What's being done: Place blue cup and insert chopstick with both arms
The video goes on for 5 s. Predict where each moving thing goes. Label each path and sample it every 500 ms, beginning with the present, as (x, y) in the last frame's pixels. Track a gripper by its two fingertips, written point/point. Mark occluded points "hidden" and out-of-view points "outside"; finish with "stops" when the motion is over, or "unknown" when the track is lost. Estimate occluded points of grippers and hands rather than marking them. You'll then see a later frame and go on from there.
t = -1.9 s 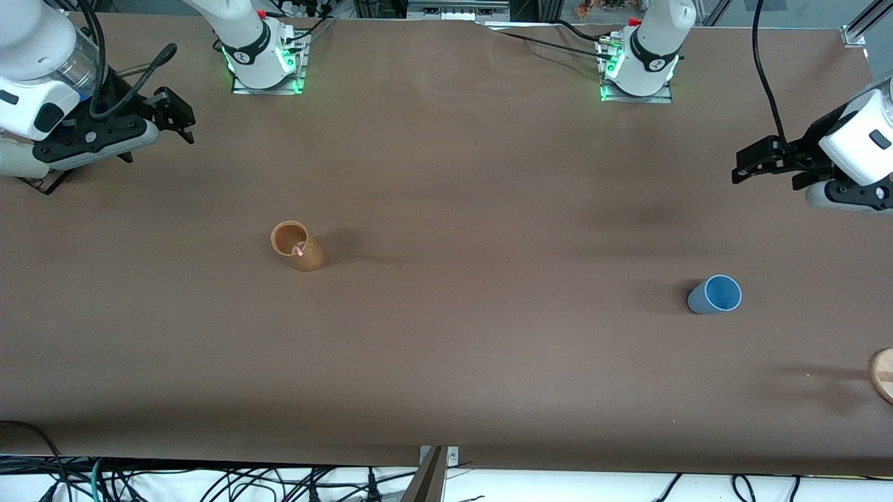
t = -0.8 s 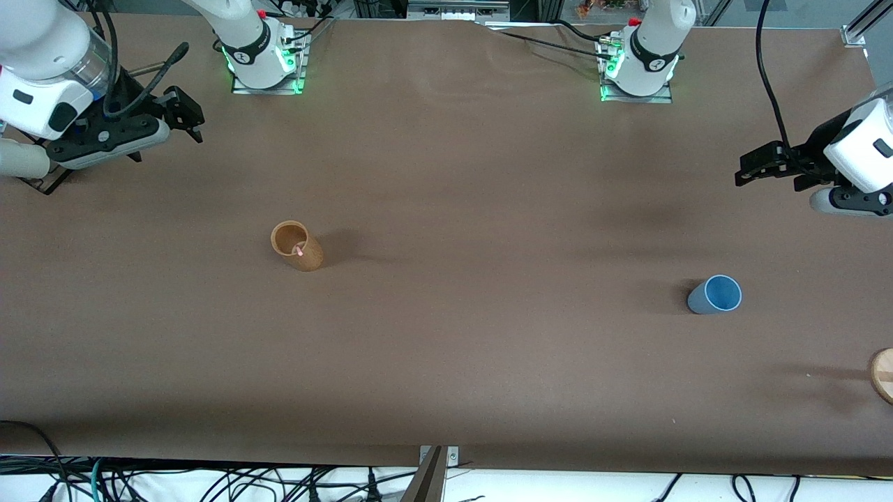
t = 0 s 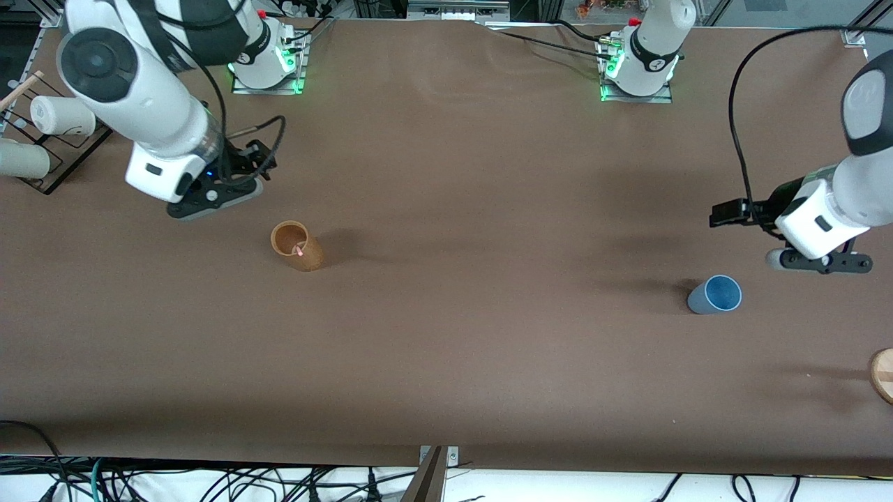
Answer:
blue cup: (714, 294) (714, 294) (714, 294) (714, 294) (714, 294) (712, 296) (709, 298) hidden (492, 250) (477, 246) (474, 245)
pink chopstick: (299, 250) (299, 250) hidden hidden hidden hidden (288, 248) (271, 216) (300, 212) (346, 218) (370, 219)
robot's left gripper: (713, 221)/(762, 225) (692, 266)/(737, 271) (684, 279)/(726, 285) (676, 288)/(716, 294) (683, 293)/(712, 298) (699, 296)/(702, 296) (669, 299)/(671, 299) (540, 271)/(542, 271) (467, 251)/(469, 250) (459, 250)/(462, 250) (446, 255)/(474, 251)
robot's right gripper: (216, 193)/(264, 176) (257, 216)/(298, 199) (279, 241)/(315, 226) (293, 255)/(322, 241) (296, 256)/(309, 250) (301, 259)/(304, 257) (274, 250)/(278, 247) (260, 215)/(265, 212) (309, 220)/(313, 217) (353, 226)/(358, 223) (372, 229)/(376, 226)

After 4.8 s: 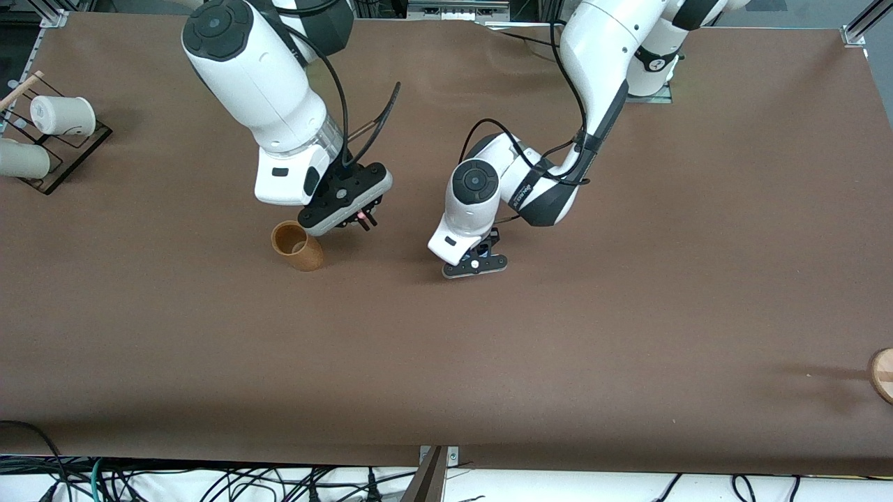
pink chopstick: (363, 219) (388, 220) (424, 218) (457, 234) (477, 246) (481, 252) stops
robot's left gripper: (452, 253)/(472, 250) (444, 252)/(483, 246) (522, 260)/(569, 259) (659, 252)/(713, 256) (764, 216)/(823, 223) (760, 193)/(816, 200) stops
robot's right gripper: (366, 226)/(371, 224) (390, 231)/(395, 228) (428, 228)/(432, 226) (461, 239)/(465, 237) (477, 257)/(481, 255) (483, 255)/(487, 253) (477, 262)/(492, 253) (443, 260)/(483, 242) (333, 247)/(381, 237) (218, 208)/(269, 197) (159, 167)/(210, 156)

